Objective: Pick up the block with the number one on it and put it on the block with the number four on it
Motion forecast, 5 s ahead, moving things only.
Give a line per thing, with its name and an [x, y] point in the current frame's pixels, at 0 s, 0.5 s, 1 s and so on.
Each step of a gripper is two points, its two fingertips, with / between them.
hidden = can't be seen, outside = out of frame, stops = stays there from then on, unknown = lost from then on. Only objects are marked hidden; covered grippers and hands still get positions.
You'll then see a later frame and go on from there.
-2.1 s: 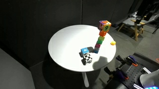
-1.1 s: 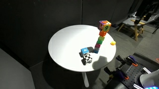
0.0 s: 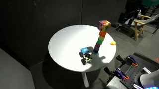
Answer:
gripper: [129, 26]/[121, 29] [125, 30]/[117, 33] [121, 31]/[114, 35] [121, 31]/[114, 35] [117, 33]/[110, 37] [111, 36]/[105, 41] [107, 38]/[102, 43] [105, 40]/[100, 45] [102, 43]/[97, 48] [99, 47]/[93, 51] [97, 49]/[90, 53]

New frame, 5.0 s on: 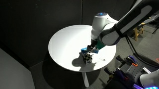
black and white checkered block: [88, 59] [88, 59] [88, 59] [88, 59] [88, 59] [88, 59] [88, 59] [88, 59] [88, 59] [89, 59] [90, 57]
gripper: [97, 49]/[90, 53] [97, 49]/[90, 53] [96, 51]/[90, 55] [95, 54]/[89, 58] [94, 55]/[88, 59] [93, 56]/[86, 60] [92, 57]/[86, 61] [93, 57]/[86, 61] [91, 58]/[87, 61] [92, 59]/[90, 61] [92, 56]/[91, 57]

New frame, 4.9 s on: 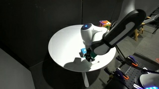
black and white checkered block: [90, 57] [89, 54] [88, 51] [86, 50] stops
gripper: [92, 57]/[91, 58] [92, 53]/[90, 54] [90, 49]/[89, 50] [88, 48]/[87, 49] [87, 47]/[85, 48] [87, 47]/[85, 48] [87, 48]/[86, 49] [88, 47]/[84, 50] [89, 46]/[83, 51] [90, 46]/[83, 50] [90, 44]/[84, 50]

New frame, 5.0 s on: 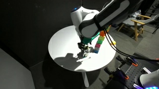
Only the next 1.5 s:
gripper: [90, 44]/[84, 50] [92, 44]/[85, 49] [94, 44]/[86, 47] [98, 41]/[89, 45]

